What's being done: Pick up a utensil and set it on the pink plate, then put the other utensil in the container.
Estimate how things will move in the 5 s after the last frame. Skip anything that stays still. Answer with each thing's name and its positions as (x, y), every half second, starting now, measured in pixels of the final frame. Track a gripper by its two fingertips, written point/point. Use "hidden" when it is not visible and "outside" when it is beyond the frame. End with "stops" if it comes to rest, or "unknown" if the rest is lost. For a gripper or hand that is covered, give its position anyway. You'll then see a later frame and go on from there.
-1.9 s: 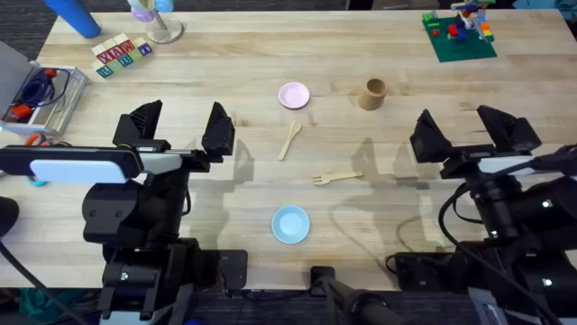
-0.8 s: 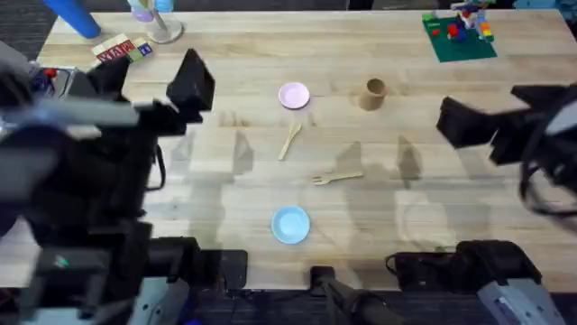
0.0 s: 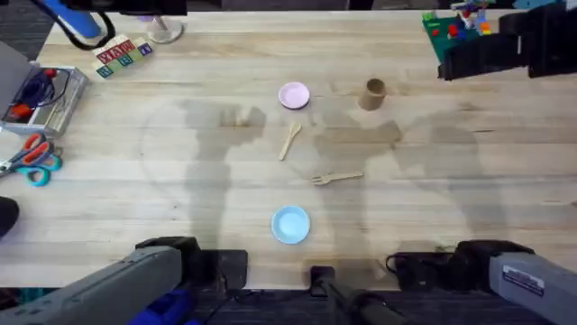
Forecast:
wooden fork: (337, 178) (337, 178) (337, 178) (337, 178) (337, 178) (337, 178) (337, 178) hidden hidden hidden (337, 121)
right gripper: (439, 74)/(444, 52) (415, 119)/(414, 79) (391, 164)/(383, 105) (367, 184)/(355, 129) (347, 187)/(332, 138) (343, 196)/(328, 149) (345, 207)/(332, 162) (340, 192)/(334, 170) (339, 175)/(337, 164) (341, 158)/(341, 149) (340, 128)/(341, 121)

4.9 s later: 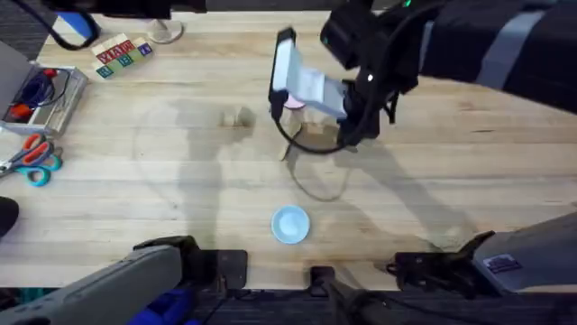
wooden fork: (337, 131) (334, 82) (307, 64) (303, 74) (300, 82) (298, 88) stops
left gripper: outside (206, 23)/(211, 38) (197, 43)/(210, 56) (194, 40)/(213, 59) (192, 38)/(215, 61) (192, 38)/(215, 61) (192, 38)/(215, 61) (192, 40)/(214, 64) (193, 44)/(214, 69) (193, 48)/(213, 75) (196, 44)/(213, 79)
right gripper: (342, 138)/(343, 131) (331, 89)/(335, 82) (303, 70)/(307, 63) (297, 78)/(300, 72) (292, 85)/(296, 79) (291, 91)/(295, 85) (286, 102)/(299, 78) (284, 107)/(306, 73) (287, 103)/(318, 71) (291, 99)/(329, 69) (289, 106)/(337, 87)

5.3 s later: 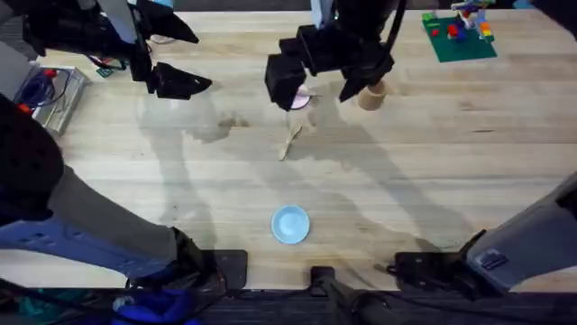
wooden spoon: (290, 141) (290, 141) (290, 141) (290, 141) (290, 141) (294, 141) (297, 142) (303, 138) (338, 108) (391, 65) (405, 40)
left gripper: (198, 41)/(213, 82) (198, 41)/(213, 82) (198, 41)/(213, 82) (198, 41)/(213, 82) (198, 41)/(213, 82) (198, 41)/(213, 82) (198, 41)/(213, 82) (198, 41)/(213, 82) (227, 36)/(239, 78) (281, 26)/(287, 70) (296, 29)/(300, 71)
right gripper: (288, 111)/(341, 101) (272, 97)/(327, 107) (271, 116)/(325, 131) (269, 133)/(319, 149) (269, 138)/(316, 153) (280, 139)/(309, 148) (291, 141)/(302, 144) (300, 137)/(307, 139) (334, 107)/(341, 109) (388, 64)/(394, 67) outside

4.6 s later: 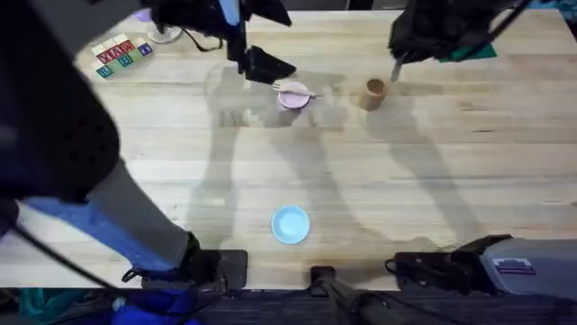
wooden spoon: (402, 57) (406, 36) (410, 15) (406, 5) (392, 14) (384, 32) (378, 49) (374, 62) (372, 68) (370, 79) (368, 86)
left gripper: (291, 24)/(297, 69) (297, 31)/(301, 71) (302, 37)/(306, 74) stops
right gripper: (398, 55)/(405, 59) outside outside outside (390, 18)/(392, 13) (382, 40)/(385, 36) (376, 59)/(378, 55) (372, 70)/(374, 66) (371, 76)/(373, 72) (369, 85)/(373, 65) (369, 90)/(373, 61)

